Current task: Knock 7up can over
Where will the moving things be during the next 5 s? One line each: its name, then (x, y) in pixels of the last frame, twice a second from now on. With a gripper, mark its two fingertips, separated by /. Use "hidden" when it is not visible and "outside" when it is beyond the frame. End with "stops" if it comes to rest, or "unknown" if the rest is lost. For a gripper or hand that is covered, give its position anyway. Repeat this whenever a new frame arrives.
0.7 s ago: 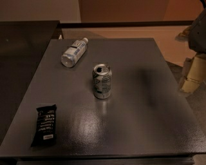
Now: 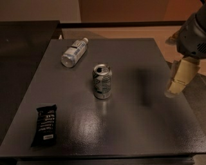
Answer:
silver 7up can: (102, 81) (102, 81) (102, 81) (102, 81) (102, 81) (103, 81) (104, 80) (113, 73) (126, 72) (134, 73) (137, 75)
robot gripper: (170, 95)/(167, 42) (147, 97)/(149, 48) (127, 97)/(133, 51) (112, 97)/(119, 53) (103, 97)/(109, 57) (97, 94)/(103, 62) (96, 85)/(101, 66) (105, 77)/(109, 59) (118, 77)/(120, 59) (128, 79)/(128, 61) (131, 82)/(130, 63)

